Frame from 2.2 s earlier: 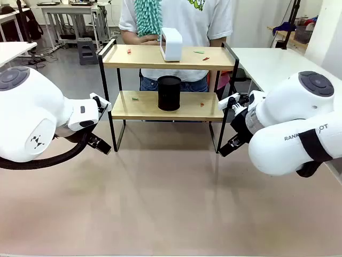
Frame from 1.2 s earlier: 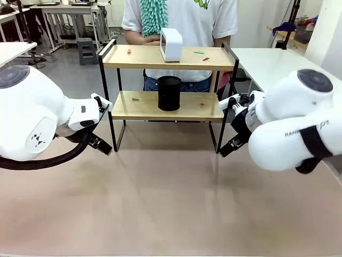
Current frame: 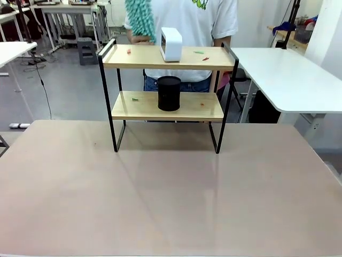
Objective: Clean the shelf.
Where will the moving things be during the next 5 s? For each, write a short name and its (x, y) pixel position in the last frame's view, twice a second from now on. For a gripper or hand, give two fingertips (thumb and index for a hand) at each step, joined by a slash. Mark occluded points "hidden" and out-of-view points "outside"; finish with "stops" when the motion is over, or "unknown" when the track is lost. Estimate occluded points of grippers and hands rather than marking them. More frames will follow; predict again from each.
turquoise microfiber duster: (139, 14) (105, 29) (74, 54) (75, 60) (72, 56) (72, 55) (74, 56) stops
human hand on the left: (149, 38)/(152, 44) (125, 46)/(126, 53) (109, 57)/(107, 65) (109, 61)/(108, 70) stops
robot's left gripper: outside outside outside outside outside/(2, 49) (29, 36)/(31, 64) (59, 41)/(60, 68) (58, 37)/(60, 65) (63, 43)/(64, 72) (68, 53)/(68, 62) (69, 55)/(69, 61)

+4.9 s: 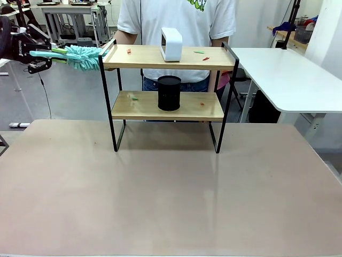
turquoise microfiber duster: (74, 57) (75, 56) (47, 73) (29, 84) (29, 85) (29, 85) (28, 86) (30, 75) (35, 46) (41, 17) (48, 12)
white digital clock: (171, 44) (171, 44) (171, 44) (171, 44) (171, 44) (171, 44) (173, 32) (174, 11) (171, 7) (167, 2) (170, 1)
human hand on the right: outside outside outside outside outside (166, 71)/(180, 73) (156, 22)/(178, 16) (166, 5)/(179, 1) (163, 6)/(171, 0) (160, 7)/(163, 0) (167, 6)/(170, 0)
robot's left gripper: (69, 56)/(69, 60) (68, 56)/(68, 60) outside outside outside outside outside outside outside outside (0, 11)/outside

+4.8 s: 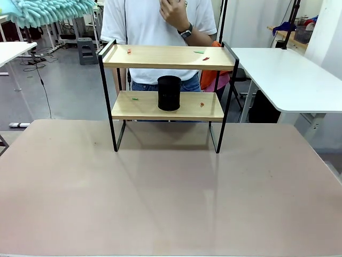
turquoise microfiber duster: (42, 10) (56, 14) (83, 32) (97, 31) (111, 43) (133, 45) (156, 46) (170, 49) (151, 58) (124, 54) (73, 63)
white digital clock: (170, 1) hidden (194, 1) (197, 1) (196, 1) (195, 1) (194, 1) (193, 2) (192, 2) (190, 4) (184, 13)
orange paper scrap: (129, 51) (129, 51) (129, 51) (129, 51) (136, 52) (158, 53) (185, 58) (202, 82) (183, 166) stops
long green paper scrap: (199, 52) (199, 52) (199, 52) (199, 52) (199, 52) (201, 53) (210, 56) (218, 58) hidden (212, 151) (211, 152)
thin red paper scrap: (206, 58) (206, 58) (206, 58) (206, 58) (206, 58) (206, 59) (206, 61) (204, 84) (194, 169) stops
human hand on the left: outside (142, 121)/(138, 127) (152, 121)/(148, 127) stops
human hand on the right: (160, 6)/(163, 0) (178, 4)/(181, 0) (189, 6)/(191, 0) (191, 6)/(194, 0) (189, 6)/(192, 0) (189, 6)/(192, 0) (188, 7)/(191, 0) (187, 7)/(189, 0) (186, 8)/(189, 1) (185, 8)/(188, 2) (183, 8)/(185, 9)
robot's left gripper: outside (44, 20)/(40, 23) (77, 42)/(73, 44) (92, 41)/(88, 43) (104, 56)/(100, 57) (132, 57)/(129, 58) (161, 56)/(157, 57) (153, 58)/(150, 59) (114, 61)/(113, 63) (88, 46)/(87, 48) outside

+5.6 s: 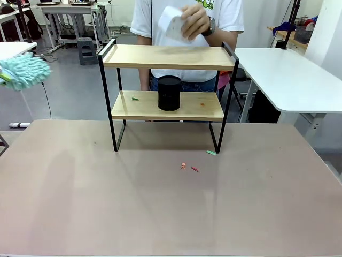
turquoise microfiber duster: (13, 74) (7, 67) (7, 66) (7, 66) (15, 85) (31, 101) (53, 112) (62, 120) (79, 108) (110, 101) (115, 103)
white digital clock: (176, 24) (174, 39) (174, 42) stops
black cylindrical holder: (169, 93) (169, 93) (169, 93) (170, 82) (178, 44) (179, 23) (174, 19) (173, 15) (177, 10) (194, 7) (200, 6)
human hand on the left: (153, 121)/(149, 127) (154, 121)/(150, 127) (154, 121)/(150, 127) (157, 120)/(154, 126) outside outside outside (144, 120)/(139, 127) (145, 120)/(141, 127) (156, 120)/(151, 127) (158, 120)/(153, 127)
human hand on the right: (180, 9)/(182, 17) (174, 8)/(179, 5) (164, 74)/(186, 81) (166, 73)/(179, 82) (177, 38)/(184, 43) (179, 17)/(182, 22) (175, 11)/(173, 19) (175, 6)/(170, 16) (181, 1)/(176, 10) (198, 1)/(194, 7) (204, 0)/(200, 6)
robot's left gripper: (8, 80)/(5, 83) outside outside outside outside outside (26, 137)/(25, 140) (19, 143)/(17, 145) (64, 124)/(62, 126) (104, 119)/(101, 120) (113, 126)/(109, 127)

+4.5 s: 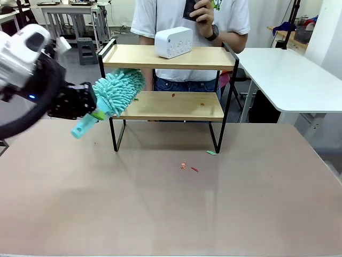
turquoise microfiber duster: (110, 101) (115, 103) (130, 104) (144, 105) (158, 107) (166, 115) (174, 123) (158, 130) (128, 124) (82, 123) (54, 135)
black cylindrical holder: (194, 7) (200, 6) (201, 6) (202, 7) (203, 8) (203, 8) stops
small green paper scrap: (135, 99) (135, 99) (149, 99) (163, 100) (176, 104) (186, 124) (196, 144) stops
small orange paper scrap: (202, 104) (202, 104) (202, 104) (202, 104) (202, 104) hidden hidden (220, 115) stops
small red paper scrap: (173, 95) (173, 95) (174, 95) (175, 95) (179, 98) (197, 111) (215, 125) (223, 147) (225, 157) stops
human hand on the left: (156, 120)/(151, 127) (158, 120)/(153, 127) (160, 120)/(155, 127) (161, 120)/(156, 127) (162, 120)/(158, 126) outside outside outside outside outside (162, 120)/(158, 127)
human hand on the right: (198, 1)/(194, 7) (204, 0)/(200, 6) (205, 0)/(201, 6) (206, 0)/(202, 7) (206, 1)/(203, 8) (207, 1)/(203, 9) (207, 1)/(203, 9) stops
robot's left gripper: (104, 119)/(101, 120) (113, 126)/(109, 127) (118, 126)/(115, 127) (136, 124)/(132, 125) (155, 126)/(152, 127) (168, 135)/(165, 135) (162, 142)/(159, 142) (136, 151)/(134, 151) (110, 140)/(108, 140) (39, 136)/(39, 137) outside

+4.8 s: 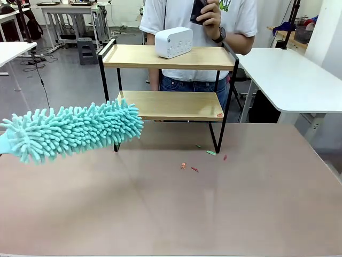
turquoise microfiber duster: (51, 136) (60, 133) (94, 121) (136, 105) (153, 107) (166, 109) (173, 113) (160, 125) (133, 121) (78, 103) (18, 83)
small orange paper scrap: (220, 115) (220, 115) (220, 115) (220, 115) (220, 115) (220, 115) hidden (221, 158) stops
robot's left gripper: outside outside (68, 133)/(67, 134) (117, 118)/(115, 119) (139, 120)/(136, 121) (150, 120)/(147, 121) (153, 123)/(151, 123) (133, 135)/(131, 134) (108, 130)/(107, 130) outside outside

